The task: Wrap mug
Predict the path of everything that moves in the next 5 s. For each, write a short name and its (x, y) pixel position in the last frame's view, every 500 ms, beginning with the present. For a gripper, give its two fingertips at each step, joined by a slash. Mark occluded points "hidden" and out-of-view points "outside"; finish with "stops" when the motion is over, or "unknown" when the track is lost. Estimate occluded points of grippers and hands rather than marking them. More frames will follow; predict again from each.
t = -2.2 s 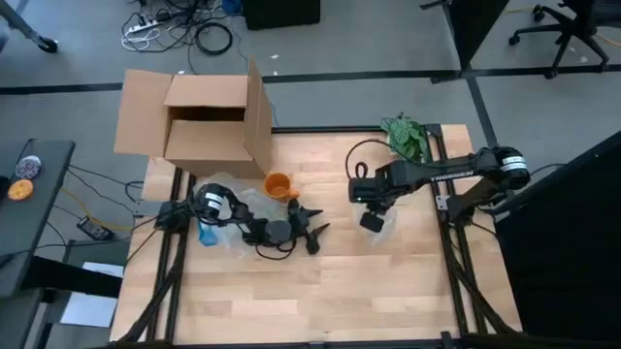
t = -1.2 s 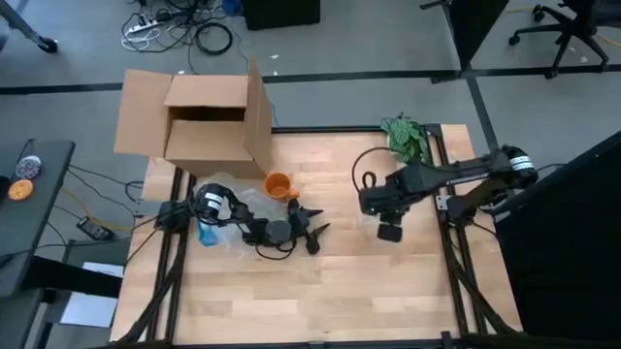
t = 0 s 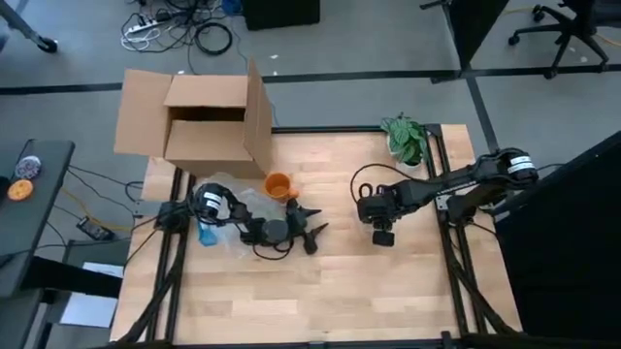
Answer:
cardboard box: (203, 126) (203, 126) (203, 126) (203, 126) (203, 126) (213, 127) (217, 128) (217, 129) (240, 132) (277, 137) (301, 148)
bubble-wrapped yellow mug: (375, 213) (339, 215) (333, 214) (336, 221) (332, 227) (334, 232) (335, 234) (335, 233) (338, 226) (344, 206) (354, 150)
orange mug: (279, 187) (278, 186) (278, 186) (278, 186) (278, 186) (278, 187) (278, 187) (278, 186) (279, 193) (281, 204) (281, 209)
bubble wrap sheet: (243, 215) (241, 212) (242, 213) (248, 217) (251, 220) (256, 229) (258, 233) stops
left gripper: (321, 210)/(329, 224) (303, 230)/(302, 250) (278, 192)/(287, 211) (236, 157)/(251, 173) (257, 157)/(269, 167) (269, 160)/(275, 165) (267, 154)/(271, 158) (257, 143)/(260, 147) (264, 144)/(268, 148) (284, 155)/(288, 158) (304, 167)/(306, 171)
right gripper: (366, 207)/(369, 217) (341, 201)/(344, 213) (338, 200)/(343, 212) (340, 210)/(343, 223) (338, 215)/(343, 228) (340, 221)/(345, 234) (342, 224)/(346, 236) (342, 223)/(346, 236) (347, 216)/(351, 233) (356, 198)/(359, 219) (366, 148)/(365, 168)

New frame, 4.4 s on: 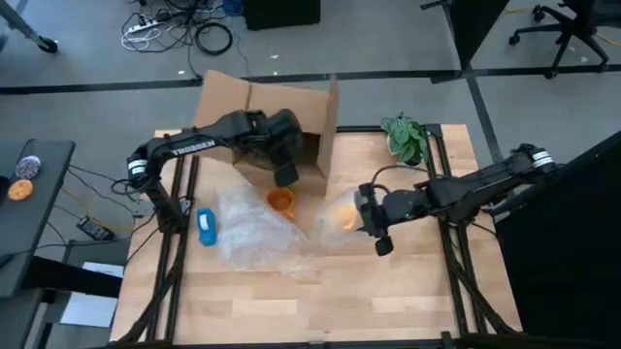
cardboard box: (273, 135) (296, 146) (320, 157) (336, 170) (351, 183) (356, 180) (356, 179) (355, 177) (354, 174) (352, 173) (341, 160)
bubble-wrapped yellow mug: (343, 217) (352, 161) (361, 106) (355, 140) (348, 174) hidden hidden hidden hidden hidden hidden
left gripper: (280, 152)/(284, 155) (300, 165)/(303, 169) (320, 177)/(321, 182) (317, 184)/(318, 189) (314, 191)/(314, 196) (319, 196)/(319, 201) (321, 195)/(321, 200) (314, 189)/(315, 198) (294, 192)/(298, 208) (278, 227)/(289, 244) (301, 204)/(307, 212)
right gripper: (354, 207)/(358, 229) (364, 158)/(364, 178) (375, 109)/(370, 128) (362, 133)/(360, 151) (349, 158)/(350, 174) (349, 170)/(350, 186) (354, 162)/(356, 183) (388, 160)/(391, 186) (430, 186)/(433, 211) (404, 208)/(403, 224) (386, 191)/(383, 203)

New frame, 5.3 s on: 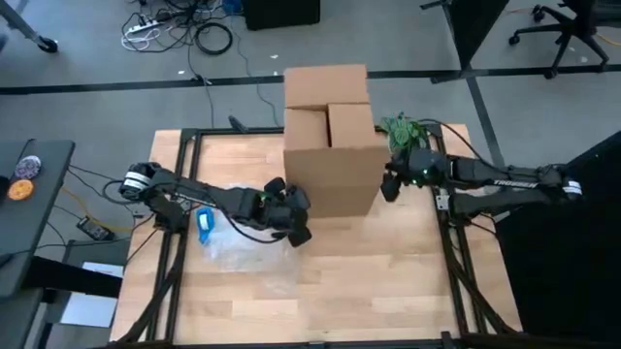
bubble wrap sheet: (248, 239) (248, 239) (248, 239) (248, 239) (249, 239) (253, 241) (259, 245) (264, 249) (269, 254) (289, 244) (319, 254)
left gripper: (303, 199)/(308, 207) (299, 215)/(302, 223) (296, 259)/(297, 265) (287, 288)/(292, 296) (286, 277)/(295, 290) (297, 281)/(301, 286) (316, 280)/(317, 283) (312, 247)/(313, 251) (309, 215)/(309, 218) (301, 180)/(302, 184) (295, 179)/(295, 182)
right gripper: (384, 166)/(382, 175) (376, 187)/(374, 195) (369, 213)/(369, 219) (352, 244)/(353, 251) (328, 266)/(328, 279) (313, 289)/(314, 305) (317, 287)/(315, 304) (315, 286)/(315, 298) (313, 285)/(314, 292) (340, 284)/(341, 287) (393, 279)/(393, 282)

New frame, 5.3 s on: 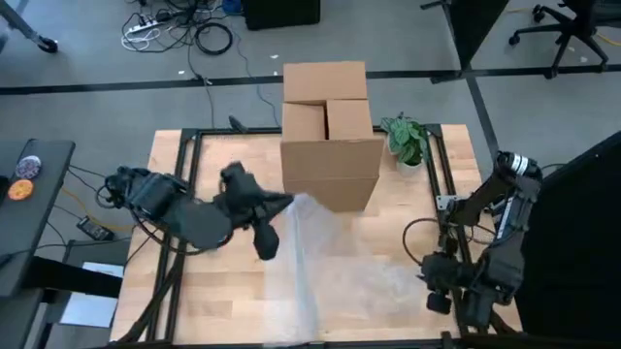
orange mug: hidden hidden (274, 211) (274, 211) (274, 211) (274, 211) (275, 216) (280, 237) (284, 258) (291, 275) (310, 273)
bubble wrap sheet: (332, 278) (324, 282) (316, 285) (310, 288) (304, 290) (301, 290) (299, 290) (287, 289) (276, 289) (268, 289) (274, 287)
left gripper: (293, 196)/(294, 199) (264, 226)/(267, 230) (236, 257)/(240, 262) (248, 248)/(254, 259) (262, 236)/(268, 251) (281, 213)/(278, 231) (278, 214)/(277, 226) (278, 235)/(278, 244) (278, 256)/(279, 263) (283, 272)/(284, 278) (304, 270)/(304, 276)
right gripper: (418, 275)/(417, 278) (407, 282)/(407, 285) (396, 288)/(396, 291) (381, 287)/(381, 290) (367, 287)/(367, 291) (356, 291)/(356, 295) (353, 290)/(352, 295) (335, 285)/(334, 295) (318, 281)/(316, 295) (311, 278)/(310, 294) (350, 279)/(348, 292)

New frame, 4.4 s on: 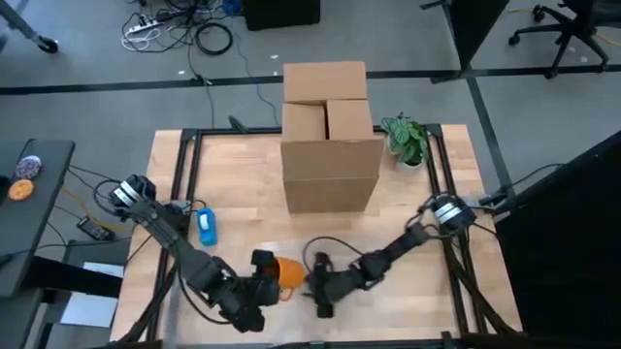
orange mug: (287, 275) (307, 273) (326, 271) (315, 270) hidden hidden hidden (295, 273) stops
bubble wrap sheet: (267, 289) (273, 287) (278, 285) (278, 285) (278, 285) (278, 285) (276, 286) (270, 287) (257, 288) (245, 289) (244, 290)
left gripper: (278, 272)/(280, 278) (300, 270)/(300, 277) (321, 269)/(320, 275) (310, 266)/(308, 273) (301, 264)/(298, 271) (295, 271)/(291, 280) (296, 272)/(291, 287) (290, 281)/(289, 297) (285, 293)/(285, 307) (282, 291)/(284, 302) (287, 277)/(289, 286)
right gripper: (304, 277)/(302, 295) (342, 279)/(341, 292) (380, 280)/(379, 290) (380, 280)/(378, 289) (376, 278)/(374, 287) (373, 276)/(372, 282) (371, 273)/(370, 276) (353, 287)/(353, 290) (323, 285)/(323, 288) (297, 270)/(298, 273) (290, 266)/(291, 270)

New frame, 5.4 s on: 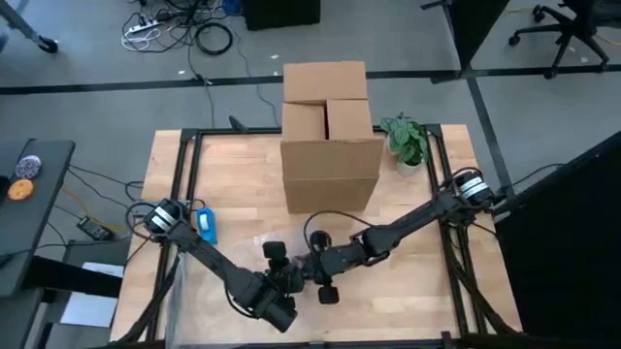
left gripper: (296, 271)/(298, 276) (296, 272)/(298, 277) (293, 270)/(296, 278) (282, 258)/(290, 277) (280, 260)/(288, 280) (283, 270)/(289, 286) (285, 280)/(289, 292) (289, 281)/(292, 292) (294, 278)/(297, 289) (299, 272)/(302, 284) (303, 264)/(306, 275)
right gripper: (293, 265)/(294, 269) (312, 240)/(311, 253) (295, 238)/(295, 250) (293, 258)/(294, 265) (291, 265)/(292, 271) (288, 266)/(290, 272) (285, 267)/(287, 272) (286, 268)/(288, 273) (288, 268)/(290, 273) (291, 268)/(293, 273) (294, 266)/(296, 270)

